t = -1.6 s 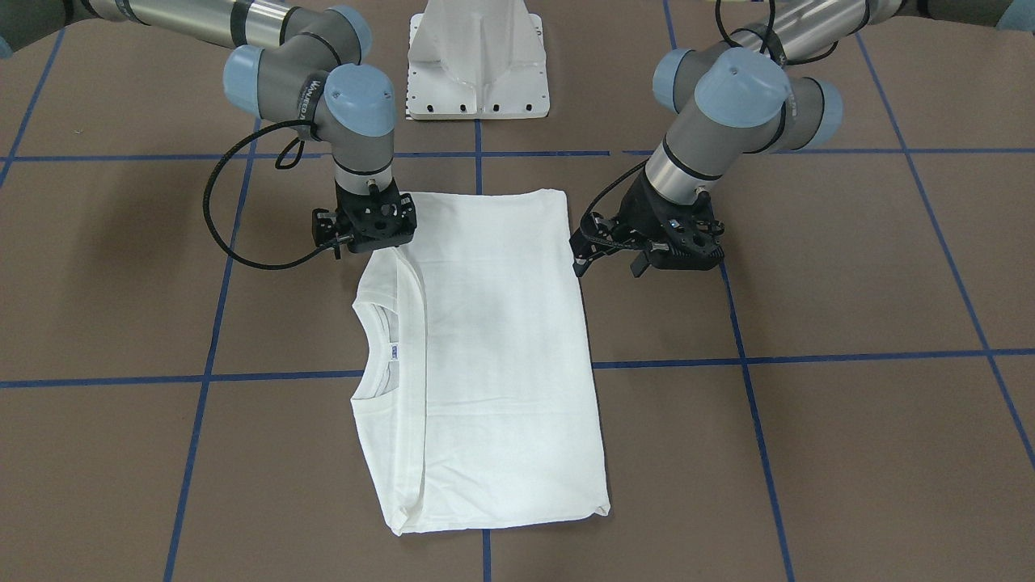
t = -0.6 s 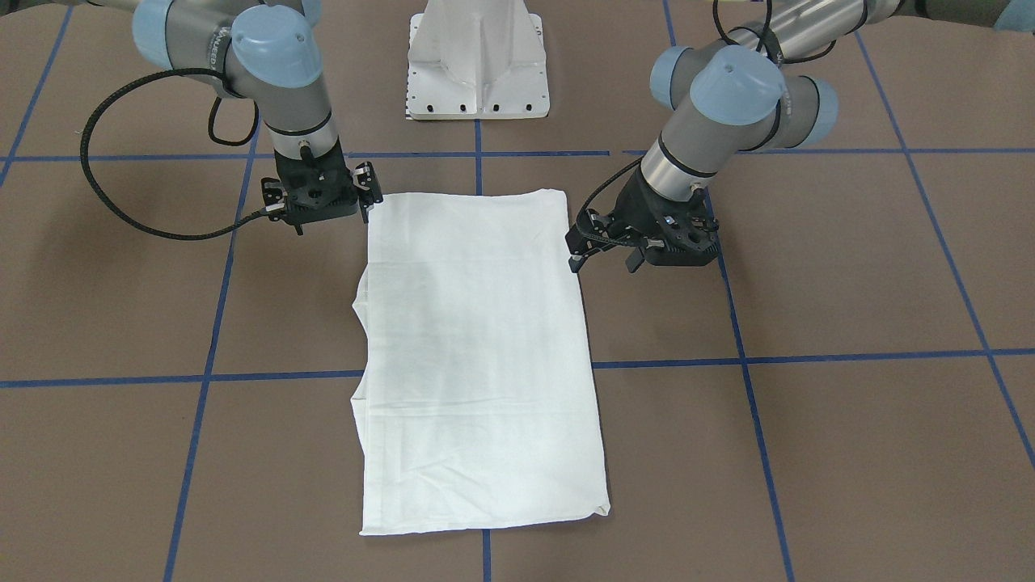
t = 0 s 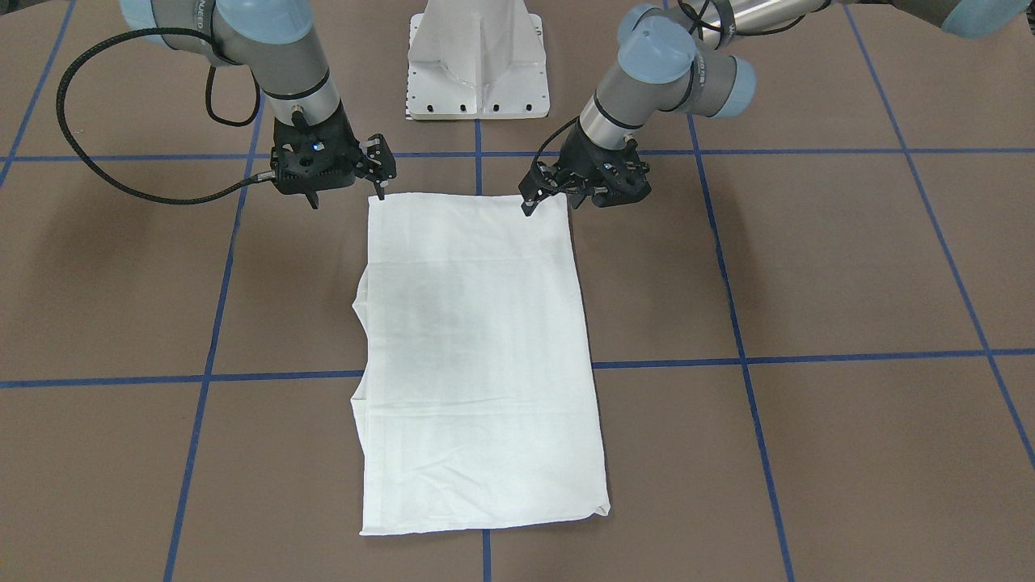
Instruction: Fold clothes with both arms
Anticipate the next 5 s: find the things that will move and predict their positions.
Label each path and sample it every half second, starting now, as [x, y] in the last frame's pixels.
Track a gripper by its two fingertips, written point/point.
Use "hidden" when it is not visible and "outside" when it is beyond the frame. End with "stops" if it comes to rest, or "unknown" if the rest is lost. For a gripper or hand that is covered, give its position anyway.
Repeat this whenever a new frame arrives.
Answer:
robot's left gripper: [570, 209]/[526, 214] [570, 196]/[529, 205] [572, 197]/[531, 207] [564, 200]/[532, 207] [561, 200]/[531, 207] [562, 203]/[533, 210] [556, 205]/[537, 209] [545, 206]/[544, 206] stops
robot's right gripper: [379, 197]/[319, 206] [384, 194]/[324, 202] [384, 194]/[324, 201] [383, 194]/[323, 202] [383, 194]/[323, 202] [382, 195]/[322, 202] [382, 195]/[322, 202] [384, 194]/[325, 200] [417, 189]/[363, 180] [425, 211]/[380, 189] [421, 218]/[378, 193]

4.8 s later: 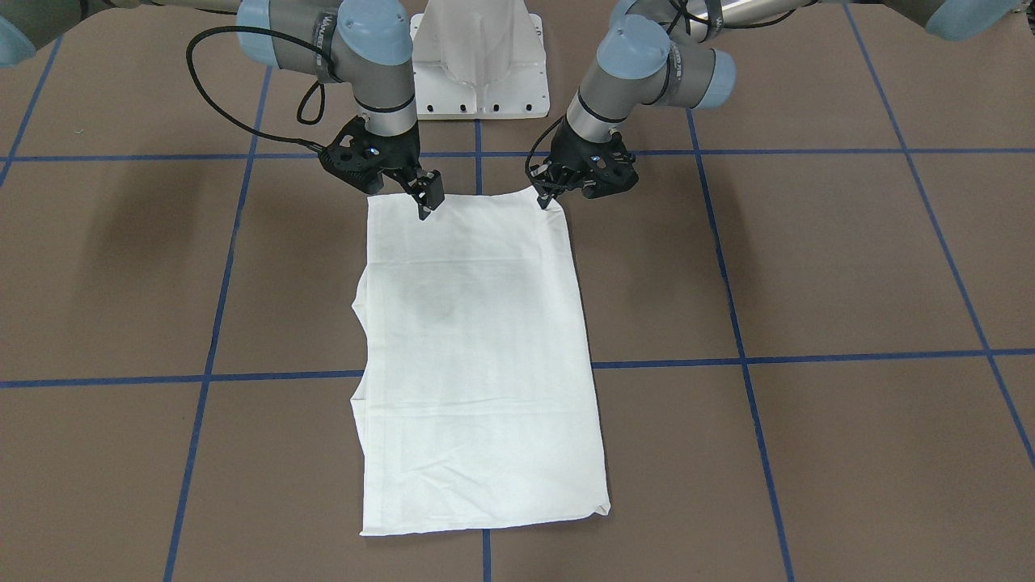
white T-shirt: [477, 365] [477, 365] [477, 365] [477, 365] [477, 366] [478, 366] [478, 367] [479, 357] [484, 304] [488, 250] [492, 248]
robot's left gripper: [543, 205]/[541, 206] [543, 206]/[542, 206] [543, 207]/[542, 207] [543, 207]/[542, 207] [543, 207]/[542, 207] [543, 207]/[542, 208] [544, 208]/[542, 208] [540, 202]/[539, 202] [529, 147]/[528, 148] [532, 74]/[530, 75] [538, 83]/[537, 83]
robot's right gripper: [422, 217]/[379, 192] [420, 219]/[378, 194] [424, 210]/[382, 186] [424, 212]/[382, 188] [422, 215]/[380, 191] [422, 214]/[388, 194] [420, 207]/[417, 206] [431, 209]/[428, 207] [423, 166]/[420, 165] [422, 105]/[419, 103] [427, 127]/[423, 126]

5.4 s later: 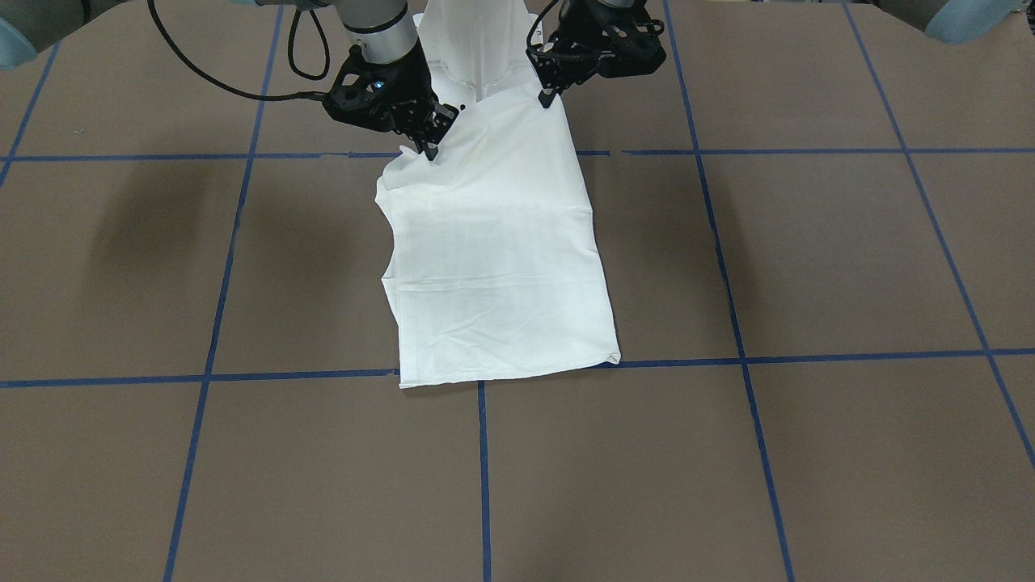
white T-shirt: [495, 251] [498, 268] [502, 286] [505, 301] [505, 303] [506, 308] stops
robot's left gripper: [551, 117]/[549, 118] [575, 180]/[574, 180] [591, 230]/[590, 230] [601, 275]/[599, 275] [599, 290]/[597, 291] [608, 300]/[596, 305] [640, 314]/[599, 334] [691, 328]/[641, 346] [852, 331]/[788, 330] outside/[1001, 303] outside
robot's right gripper: [432, 166]/[428, 165] [436, 207]/[431, 206] [462, 259]/[458, 258] [452, 290]/[448, 288] [457, 299]/[453, 298] [455, 311]/[450, 308] [478, 324]/[433, 308] [474, 320]/[414, 306] [282, 338]/[205, 337] [2, 326]/outside outside

